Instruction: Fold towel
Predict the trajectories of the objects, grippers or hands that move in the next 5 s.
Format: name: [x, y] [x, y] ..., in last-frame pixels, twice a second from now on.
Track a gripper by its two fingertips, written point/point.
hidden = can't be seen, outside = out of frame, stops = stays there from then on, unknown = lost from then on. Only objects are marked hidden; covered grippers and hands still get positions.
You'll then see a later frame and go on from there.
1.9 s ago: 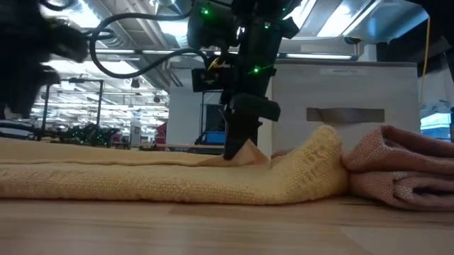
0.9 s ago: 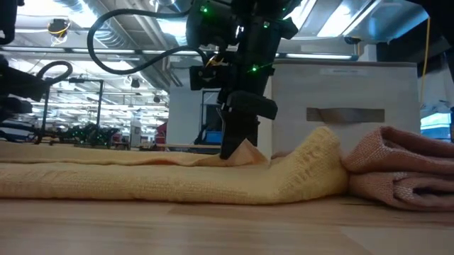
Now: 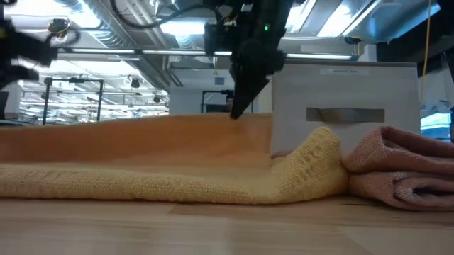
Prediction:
yellow woven towel: [169, 161] [166, 153] [171, 137] [196, 99] [208, 100] [227, 103] [227, 103] [227, 104] [218, 103] [206, 101] [206, 101]
robot's right gripper: [233, 118]/[233, 118] [236, 97]/[236, 97] [268, 83]/[267, 83] outside outside outside outside outside outside outside outside

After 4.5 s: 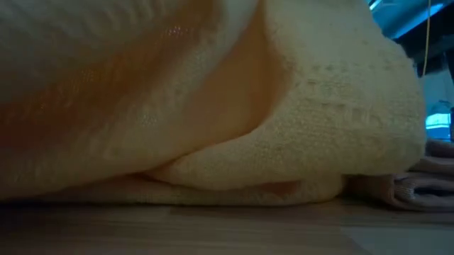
yellow woven towel: [206, 101] [206, 101] [206, 101] [206, 101] [206, 101] [206, 101] [215, 106] [227, 116] [227, 122] [227, 127] [220, 127]

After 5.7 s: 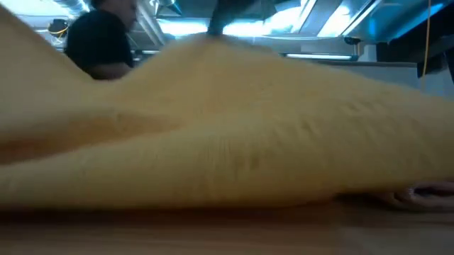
yellow woven towel: [209, 127] [196, 137] [183, 147] [170, 157] [176, 162] [181, 166] [181, 166] [179, 171] [178, 177] [180, 180] [184, 183]
robot's left gripper: outside outside outside [6, 96]/[6, 96] [5, 92]/outside outside [80, 89]/[64, 81] [142, 156]/[140, 158] [133, 165]/[134, 167] [5, 156]/outside outside
robot's right gripper: [211, 30]/[211, 30] [219, 100]/[219, 100] [216, 116]/[216, 115] [217, 130]/[218, 130] [213, 111]/[219, 106] [207, 86]/[198, 99] [183, 99]/[190, 112] [158, 185]/[189, 174] [201, 175]/[231, 184] [211, 173]/[217, 164] [256, 224]/[251, 200]

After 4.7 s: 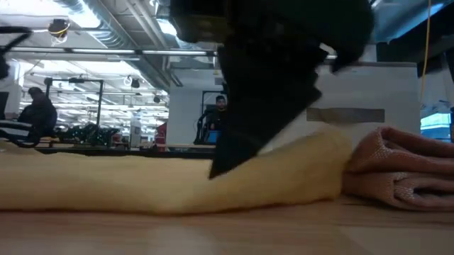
yellow woven towel: [181, 181] [187, 184] [192, 187] [202, 188] [204, 188] [204, 188] [204, 188] [206, 189] [208, 189] [205, 188] [200, 186]
robot's right gripper: [215, 181]/[220, 168] [240, 184]/[238, 171] [262, 204]/[253, 185] [302, 133]/[273, 133] [226, 76]/[225, 85] [250, 154]/[239, 151] [255, 169]/[248, 166] [265, 160]/[256, 158] [246, 178]/[237, 170] [253, 190]/[248, 185] [250, 188]/[249, 187]

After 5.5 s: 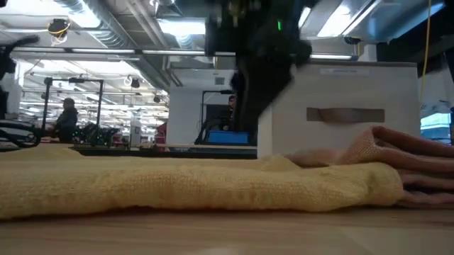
yellow woven towel: [195, 184] [196, 185] [197, 185] [198, 186] [198, 186] [198, 186] [199, 186] [193, 183] [216, 191] [219, 196] [222, 201]
robot's right gripper: [244, 137]/[237, 136] [224, 149]/[220, 147] [254, 179]/[246, 174] [239, 137]/[233, 140] [231, 147]/[225, 145] [242, 162]/[235, 158] [256, 191]/[250, 186] [255, 179]/[254, 178] [261, 174]/[255, 174] [231, 143]/[230, 142] [265, 185]/[258, 175]

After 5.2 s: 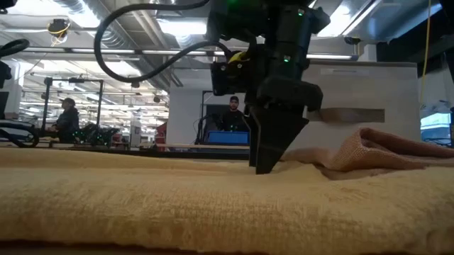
yellow woven towel: [223, 203] [223, 202] [223, 201] [222, 196] [193, 159] [157, 115] [143, 112] [157, 113] [143, 86] [142, 105] [142, 115]
robot's left gripper: outside outside outside outside outside outside [22, 20]/[22, 20] outside outside outside outside
robot's right gripper: [261, 177]/[254, 168] [261, 174]/[254, 164] [260, 176]/[253, 168] [268, 198]/[266, 195] [246, 129]/[246, 129] [263, 52]/[263, 52] [256, 54]/[256, 54] [284, 89]/[284, 89] outside/[250, 0] [242, 19]/[242, 19] [279, 116]/[279, 115]

